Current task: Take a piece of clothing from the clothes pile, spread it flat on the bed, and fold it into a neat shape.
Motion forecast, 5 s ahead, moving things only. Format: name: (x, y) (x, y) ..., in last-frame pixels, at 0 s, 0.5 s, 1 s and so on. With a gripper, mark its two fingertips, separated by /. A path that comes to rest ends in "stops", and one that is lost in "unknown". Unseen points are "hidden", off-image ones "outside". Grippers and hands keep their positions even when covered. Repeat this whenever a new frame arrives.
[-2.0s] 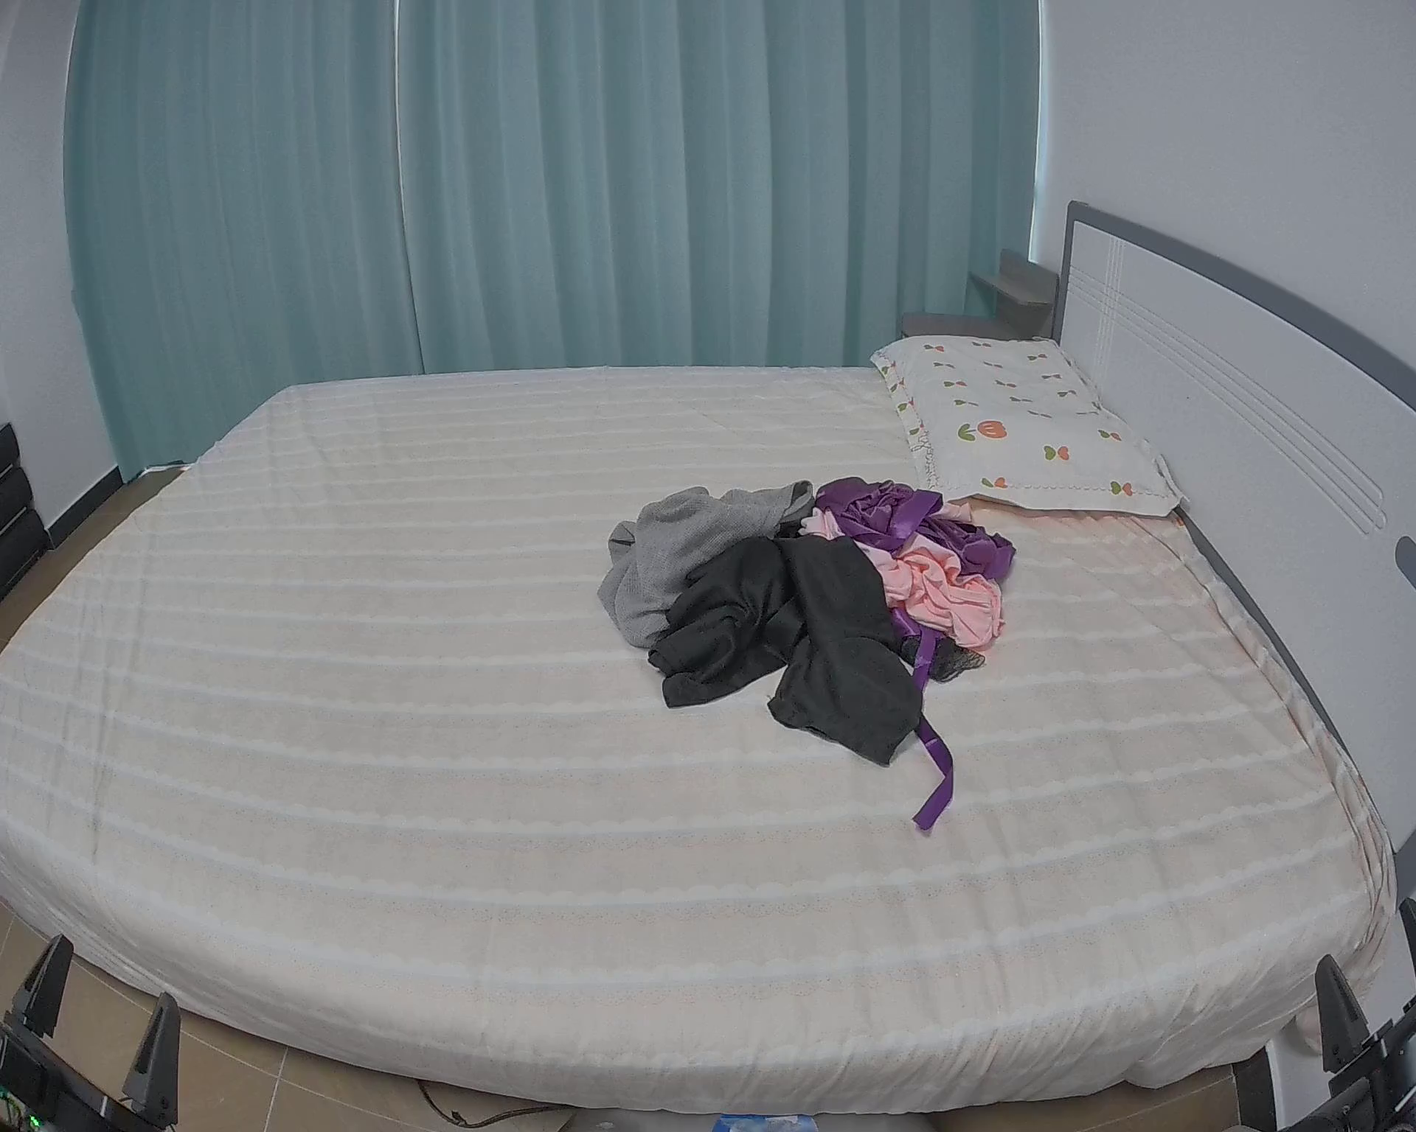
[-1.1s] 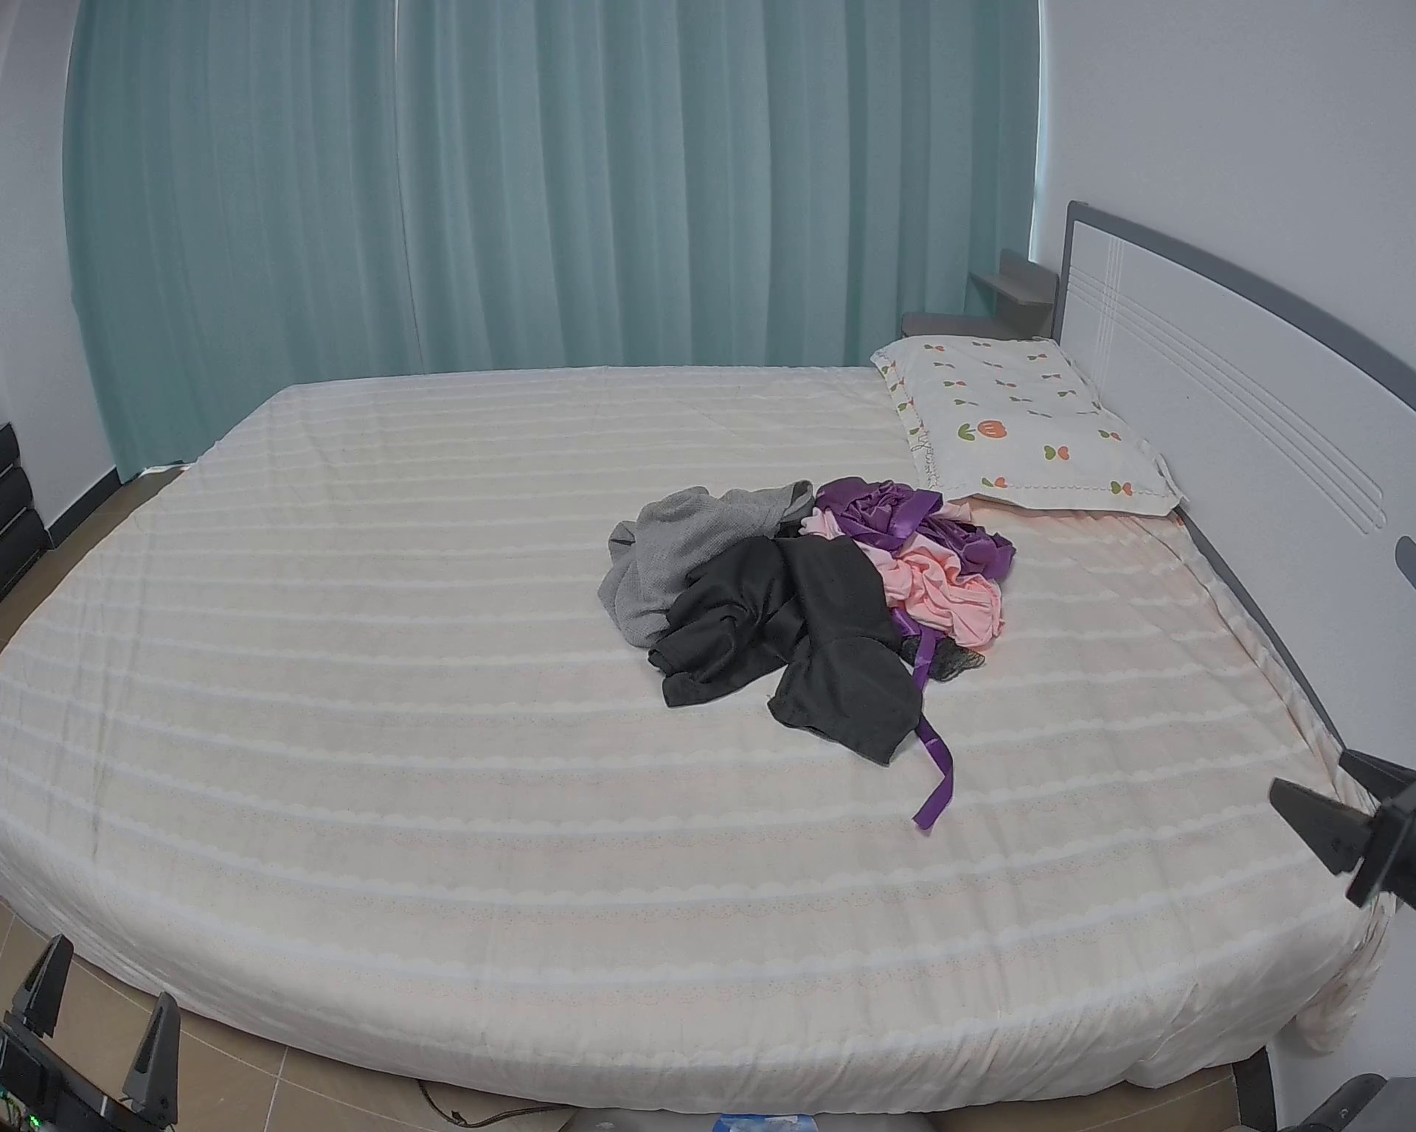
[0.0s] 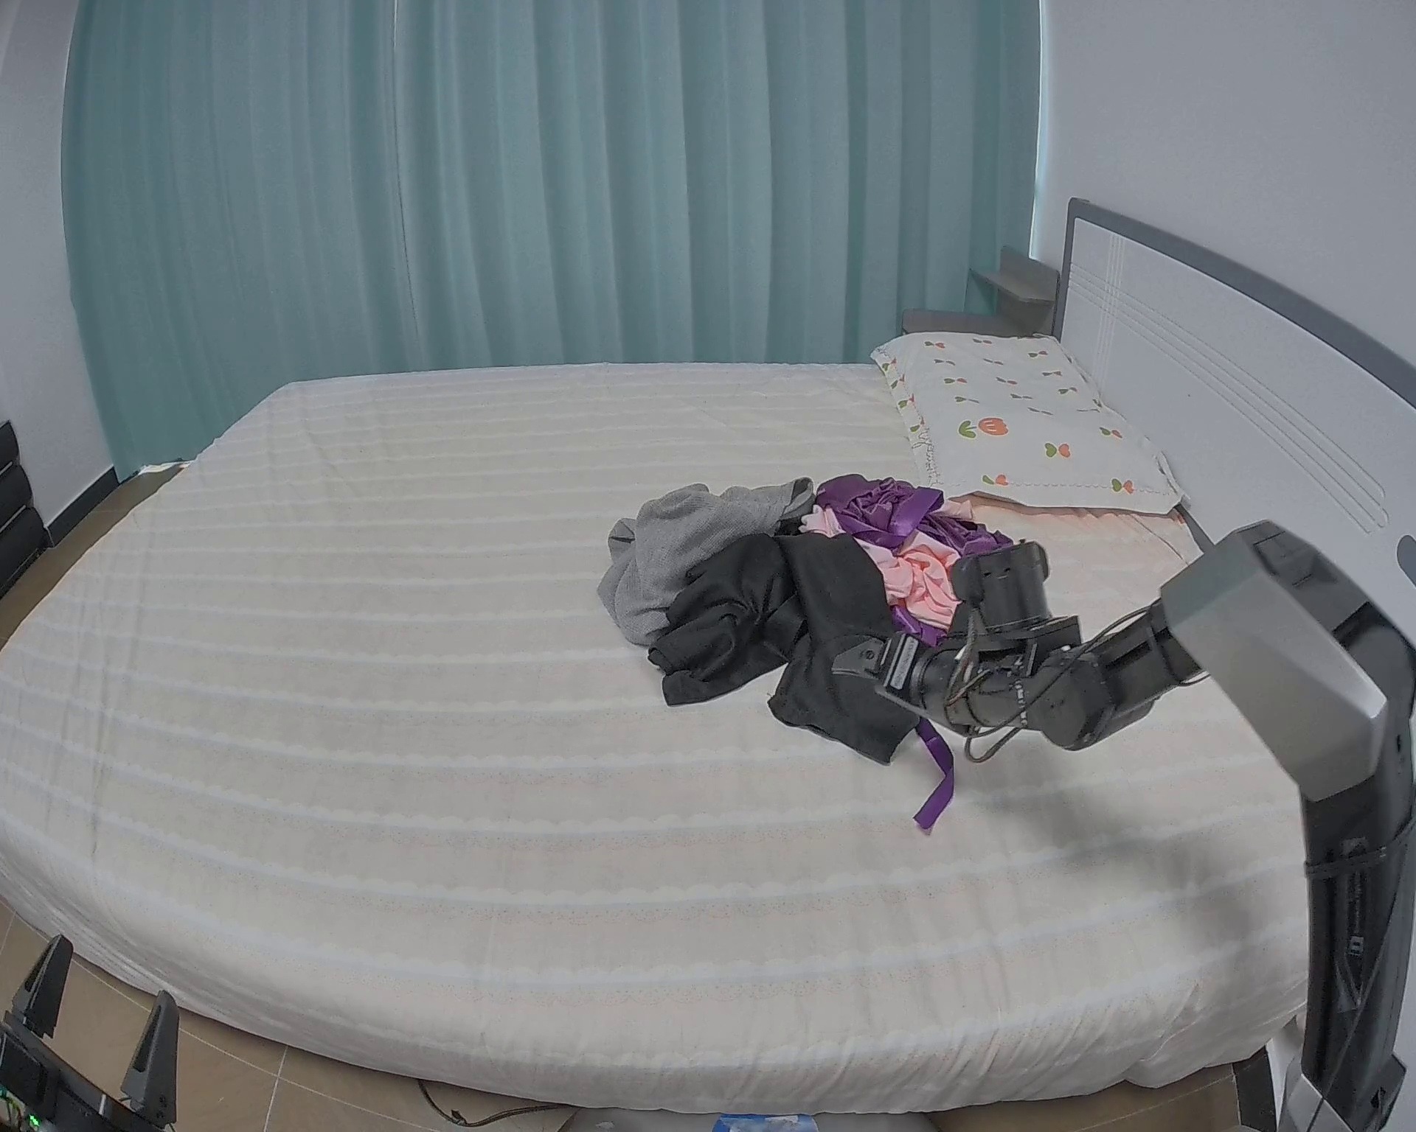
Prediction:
black T-shirt: (792, 637) (792, 637) (792, 637) (792, 634) (792, 631) (795, 643) (830, 651) (859, 617) (873, 609) (879, 612) (885, 611)
robot's left gripper: (71, 943)/(169, 997) (71, 943)/(169, 997) (71, 943)/(169, 997) (71, 943)/(169, 997) (71, 943)/(169, 997) (41, 915)/(126, 963) (55, 819)/(139, 872) (267, 801)/(370, 834) (459, 849)/(570, 881) (559, 810)/(665, 831) (618, 755)/(716, 776)
robot's right gripper: (841, 662)/(918, 703) (828, 690)/(901, 736) (839, 708)/(914, 753) (820, 689)/(878, 725) (848, 720)/(852, 724) (870, 671)/(874, 675) (932, 455)/(936, 460) (970, 362)/(974, 369) (977, 345)/(981, 352) (979, 350)/(983, 357) (980, 325)/(983, 333)

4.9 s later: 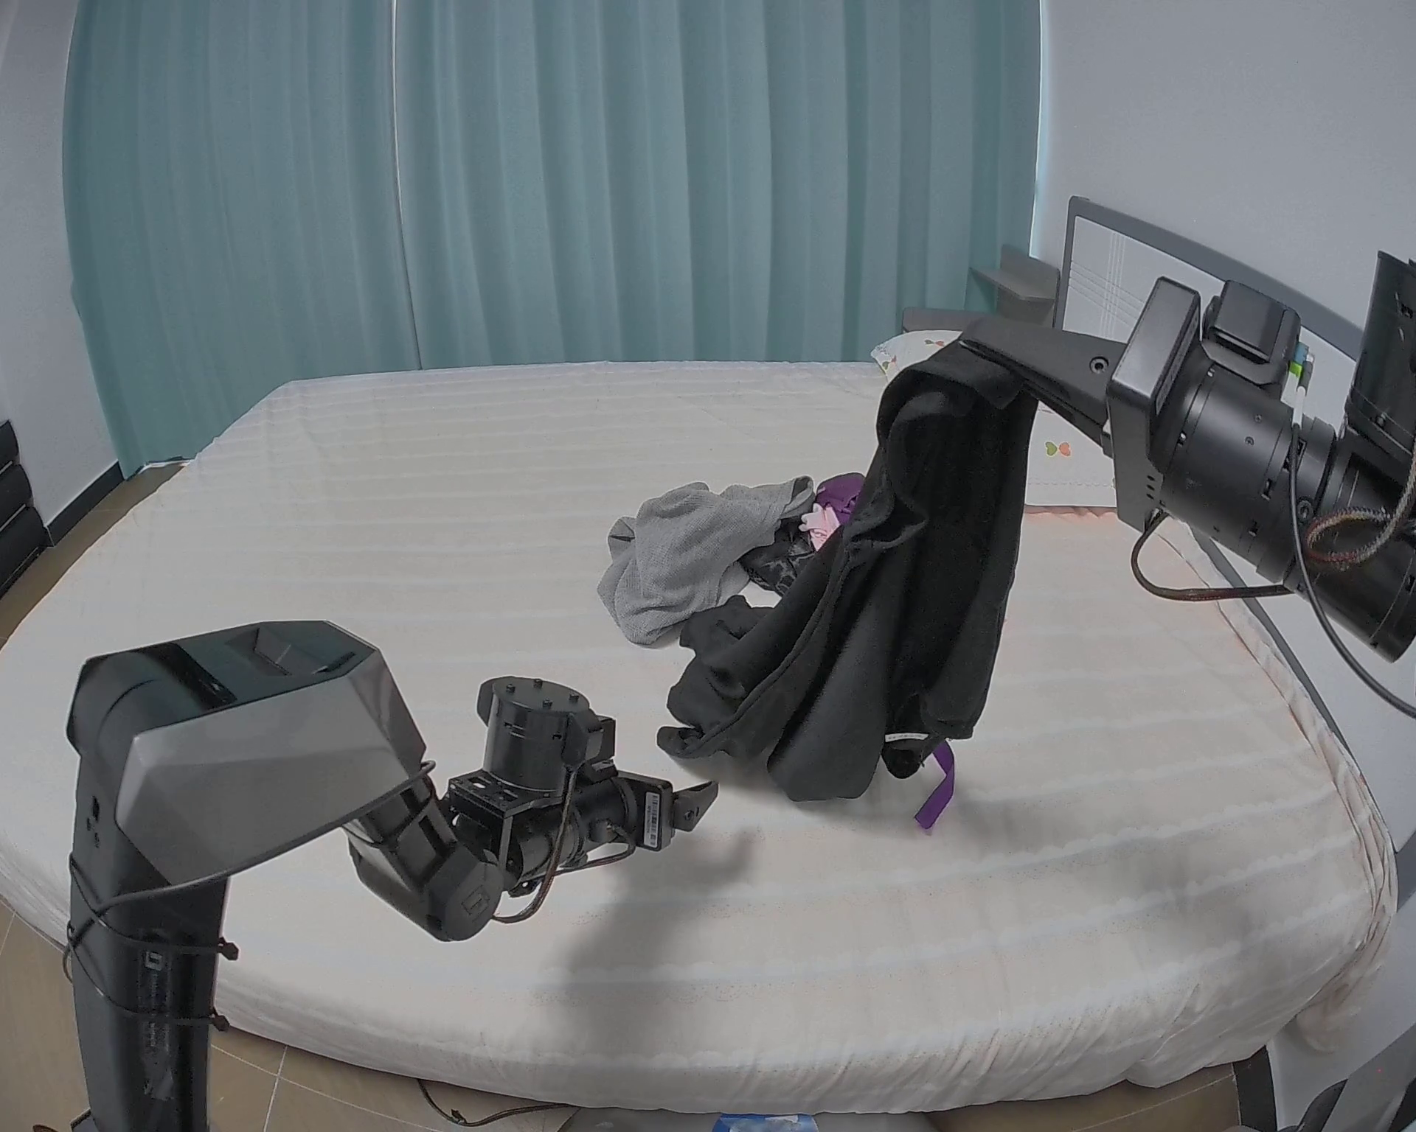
black T-shirt: (883, 610) (892, 612) (899, 647) (874, 674) (814, 723) (748, 804) (732, 815) (738, 798) (765, 785) (805, 777) (837, 774)
robot's left gripper: (607, 768)/(707, 789) (656, 734)/(743, 751) (692, 740)/(698, 740) (606, 655)/(613, 654) (458, 562)/(465, 558) (571, 712)/(578, 707) (582, 788)/(589, 784) (578, 791)/(584, 786) (562, 762)/(568, 757) (556, 756)/(563, 751) (551, 750)/(557, 745)
robot's right gripper: (977, 325)/(980, 333) (992, 311)/(995, 319) (1011, 346)/(1014, 354) (1000, 413)/(1003, 419) (999, 370)/(1002, 376) (914, 664)/(918, 668) (908, 687)/(912, 691) (905, 700)/(909, 704) (929, 667)/(933, 671) (930, 647)/(934, 651) (932, 636)/(936, 641)

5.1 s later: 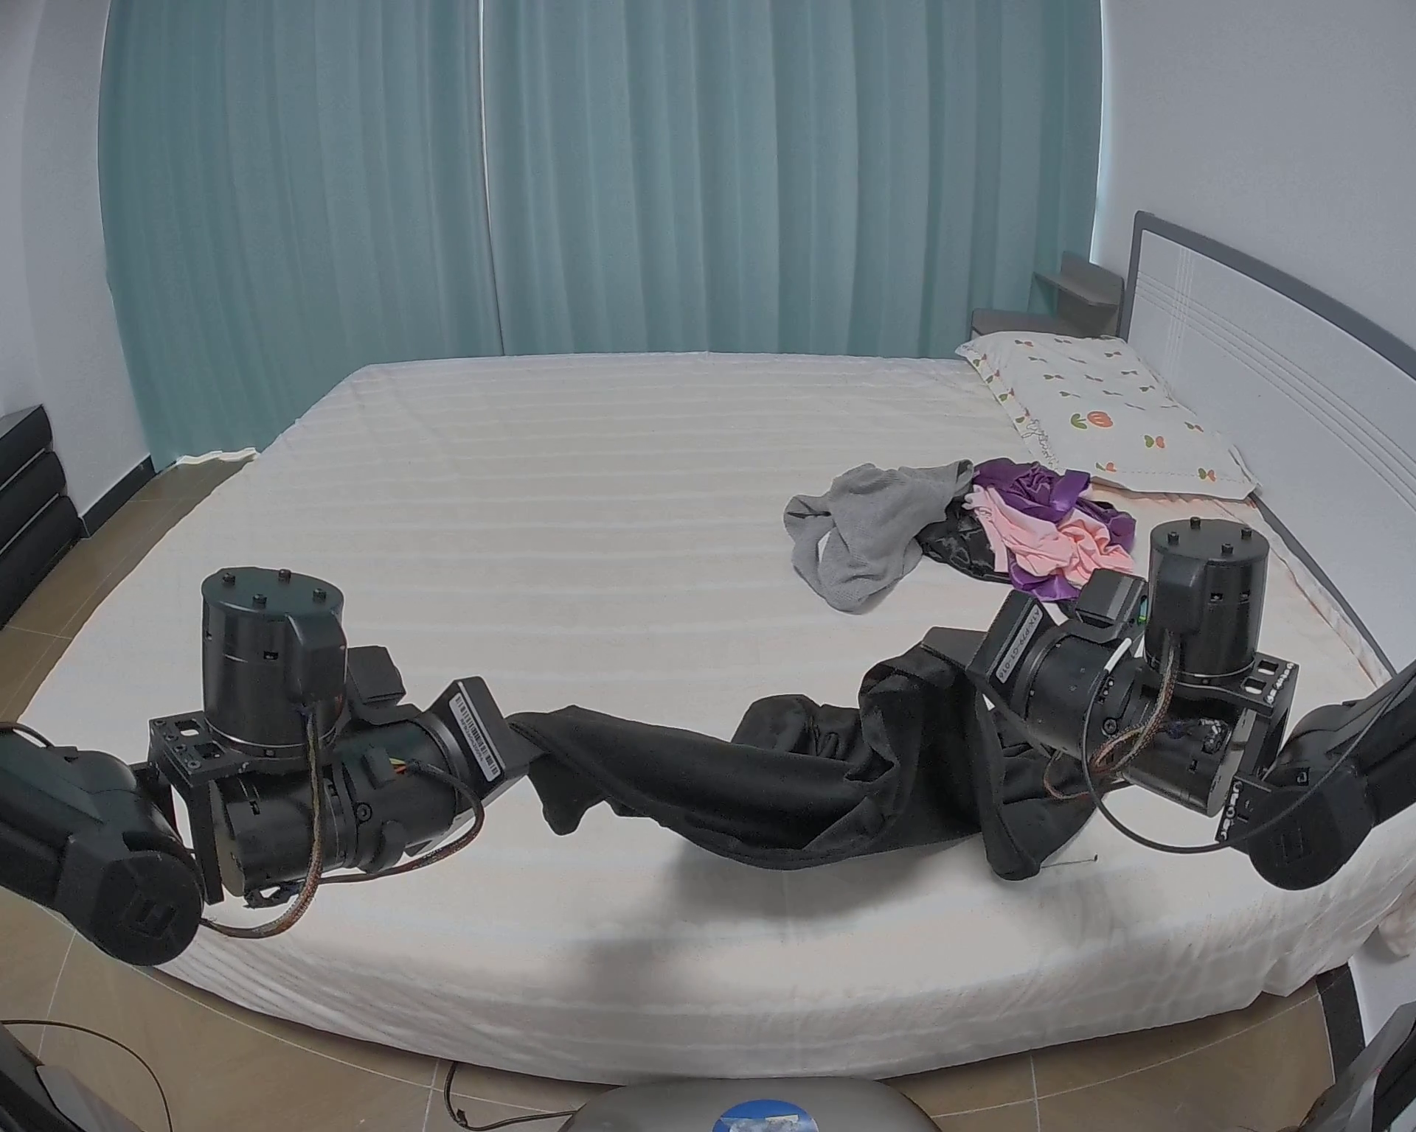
black T-shirt: (843, 774) (856, 779) (859, 790) (857, 803) (828, 772) (776, 677) (784, 688) (776, 744) (763, 815) (763, 849) (764, 849)
robot's left gripper: (549, 746)/(555, 742) (535, 730)/(541, 725) (511, 722)/(517, 717) (484, 743)/(490, 737) (403, 712)/(409, 707) (341, 514)/(346, 505) (446, 451)/(452, 444) (500, 517)/(506, 511) (552, 628)/(557, 624) (506, 711)/(574, 651) (474, 734)/(539, 669)
robot's right gripper: (932, 634)/(937, 638) (937, 615)/(941, 619) (969, 609)/(972, 614) (1050, 636)/(1053, 641) (1168, 546)/(1171, 550) (1228, 313)/(1230, 320) (1092, 319)/(1096, 324) (982, 407)/(986, 411) (936, 549)/(940, 553) (922, 590)/(982, 644) (956, 583)/(1009, 644)

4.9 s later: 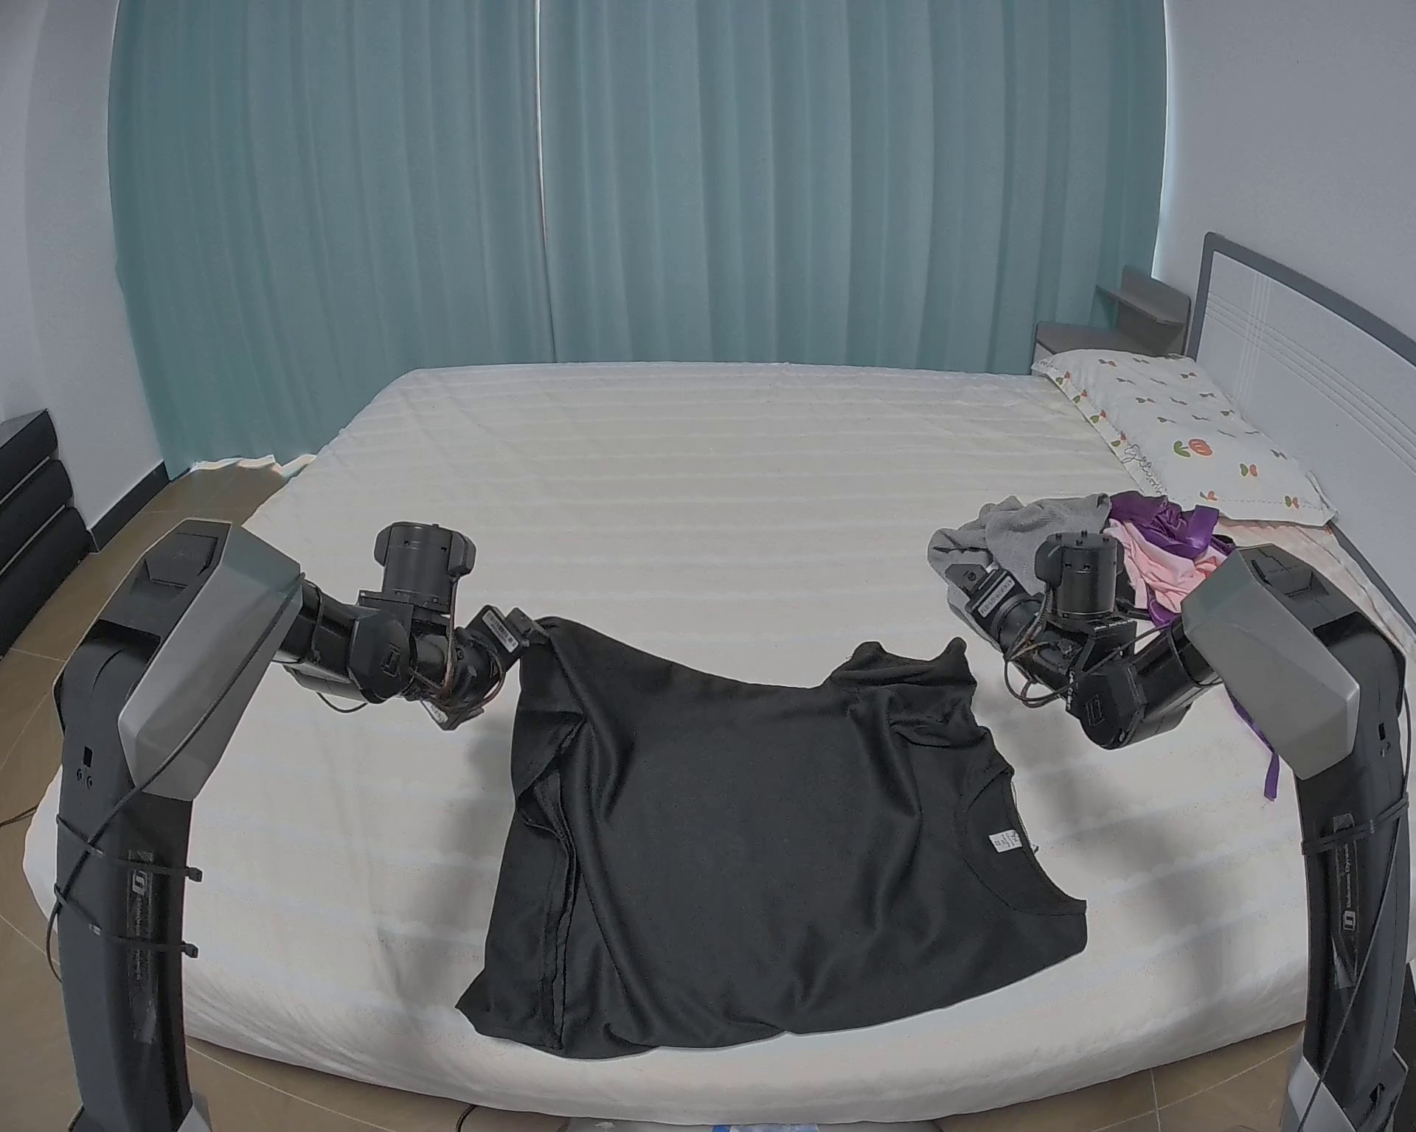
black T-shirt: (763, 847) (768, 858) (770, 860) (770, 860) (766, 857) (760, 852) (758, 838) (757, 823) (757, 821) (757, 820) (755, 802)
robot's left gripper: (478, 709)/(539, 643) (463, 791)/(536, 733) (469, 778)/(541, 717) (529, 758)/(565, 727) (536, 678)/(539, 674) (513, 650)/(516, 646) (507, 610)/(510, 605) (493, 665)/(536, 602) (459, 723)/(510, 646) (438, 814)/(493, 731) (453, 856)/(511, 776)
robot's right gripper: (954, 571)/(1007, 632) (959, 640)/(1011, 703) (957, 655)/(1010, 717) (952, 661)/(1005, 721) (949, 652)/(1005, 705) (939, 665)/(968, 691) (989, 580)/(991, 584) (963, 601)/(1004, 648) (988, 623)/(1036, 683) (1018, 700)/(1060, 767) (1030, 746)/(1057, 823)

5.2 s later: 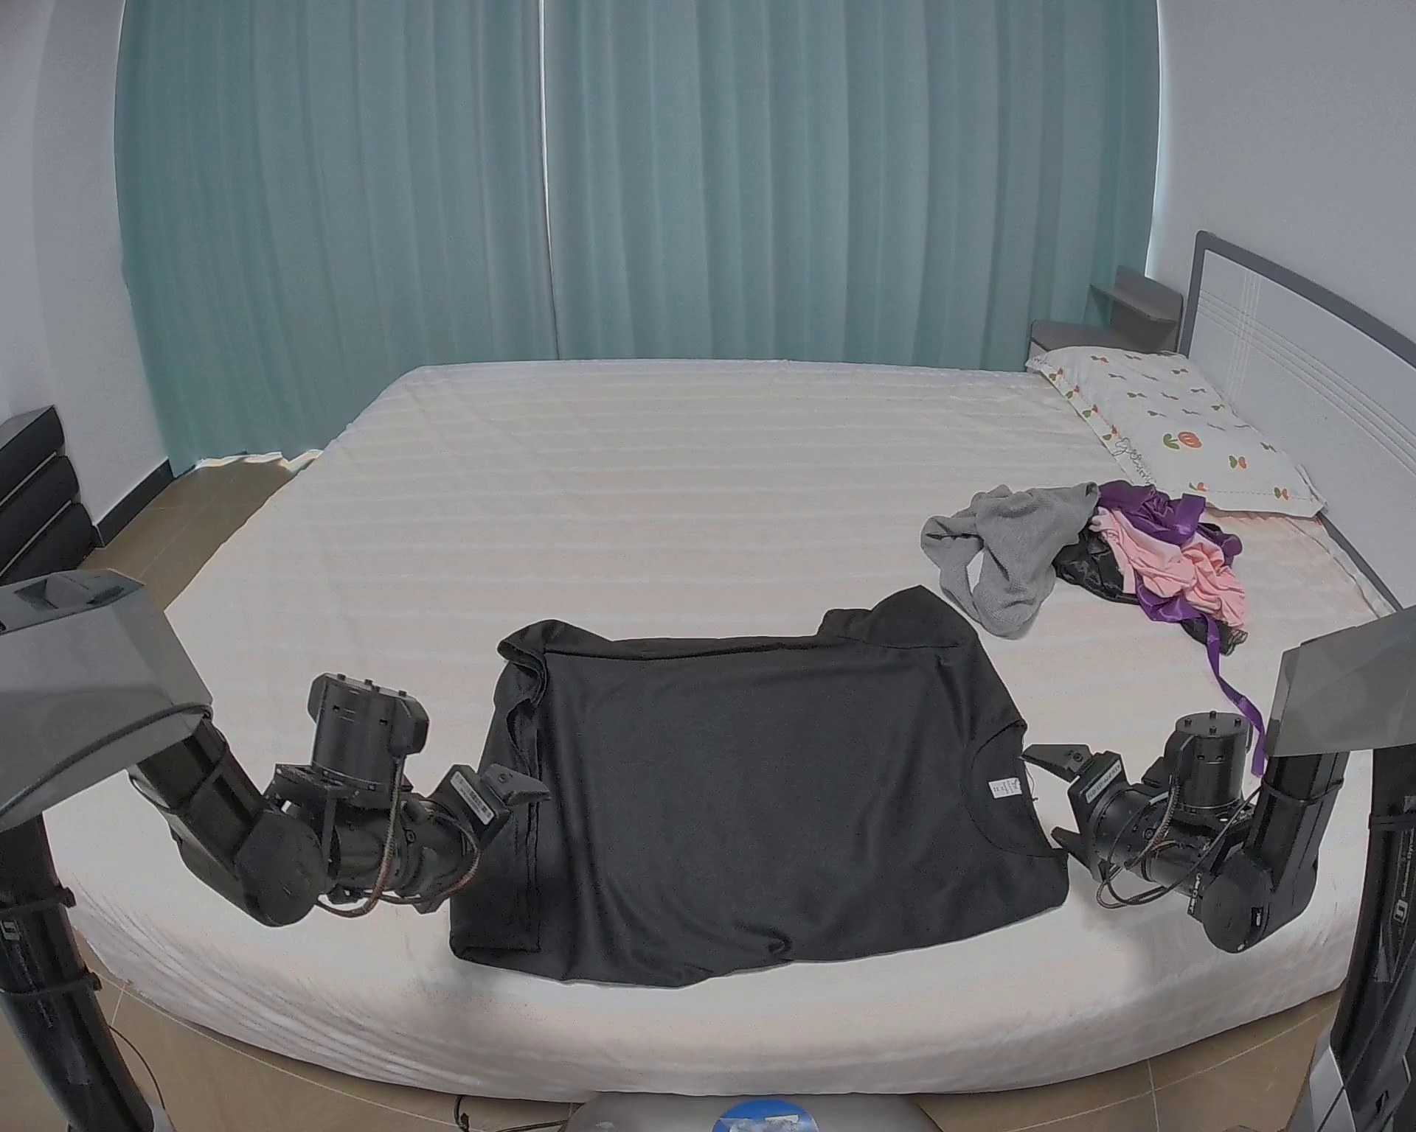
black T-shirt: (754, 794) (754, 794) (753, 794) (745, 795) (737, 796) (737, 796) (737, 796) (736, 796) (735, 796) (735, 796) (735, 825)
robot's left gripper: (477, 874)/(541, 796) (529, 908)/(610, 844) (505, 918)/(589, 863) (397, 899)/(467, 835) (322, 884)/(384, 817) (373, 902)/(450, 850) (342, 921)/(432, 895) (268, 927)/(351, 901) (248, 882)/(319, 840) (347, 781)/(415, 717) (397, 752)/(464, 689)

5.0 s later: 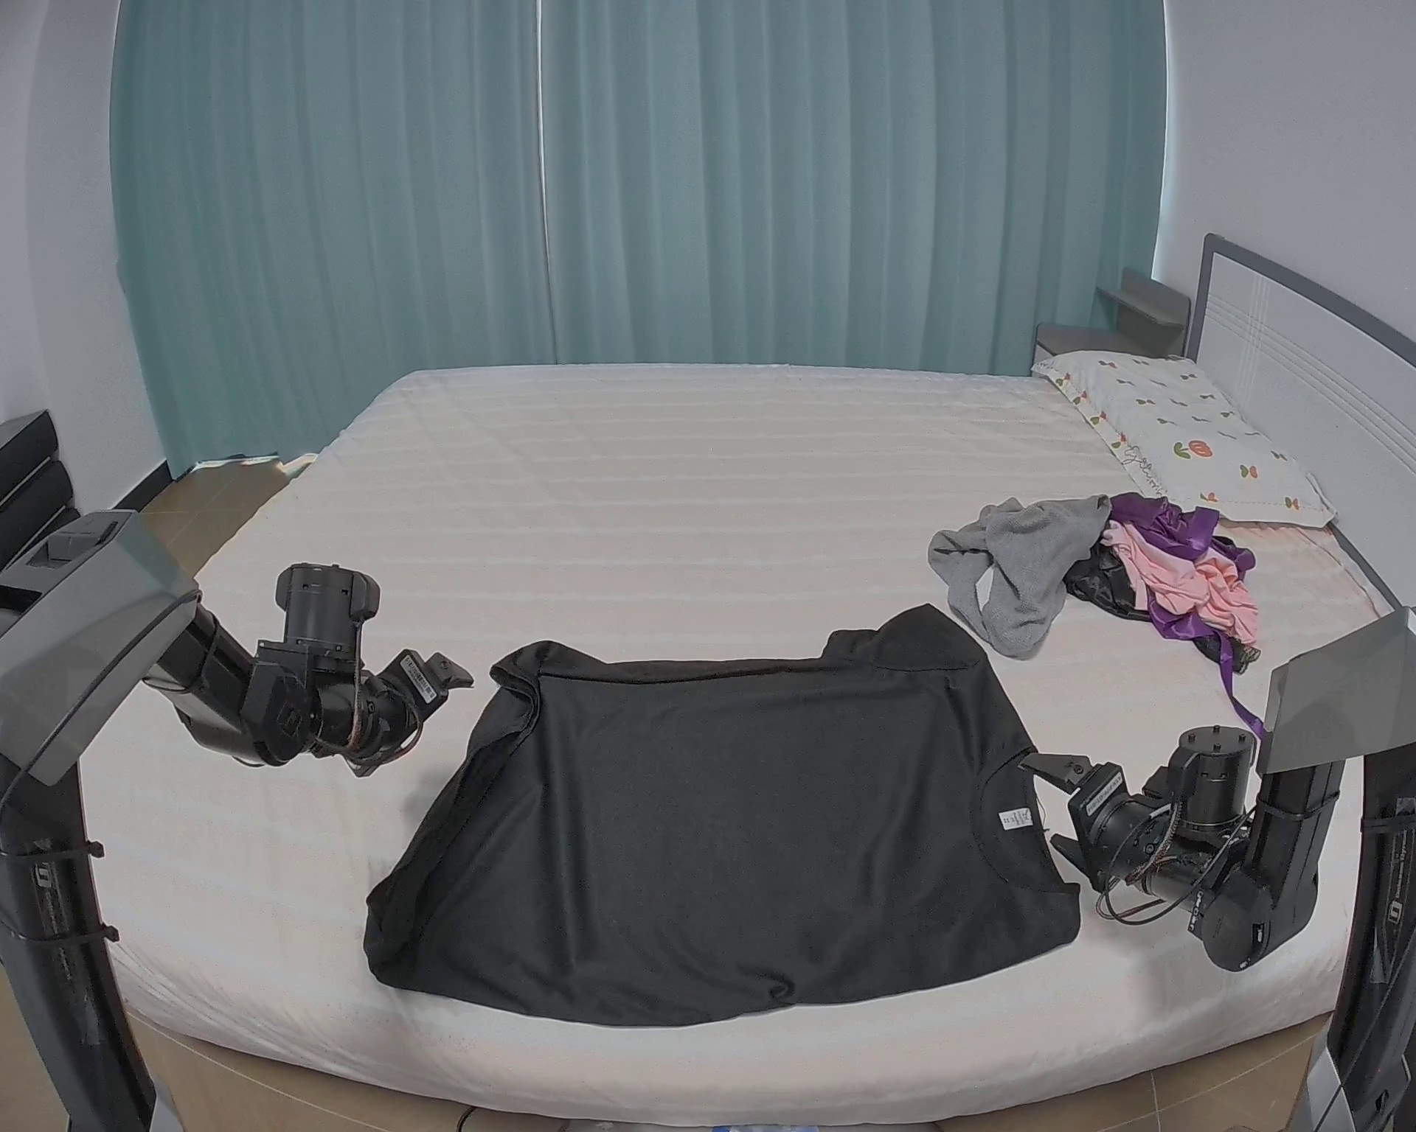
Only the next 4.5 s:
robot's left gripper: (400, 749)/(467, 686) (460, 700)/(524, 637) (485, 701)/(544, 642) (504, 666)/(519, 652) (479, 613)/(483, 610) (459, 601)/(465, 594) (416, 643)/(468, 588) (410, 710)/(461, 649) stops
robot's right gripper: (1028, 760)/(1055, 835) (1028, 761)/(1055, 836) (1027, 762)/(1054, 837) (1027, 762)/(1054, 837) (1029, 759)/(1055, 834) (1030, 757)/(1060, 829) (1017, 740)/(1062, 799) (994, 668)/(1040, 728) (975, 674)/(1014, 714) (1010, 661)/(1013, 664)

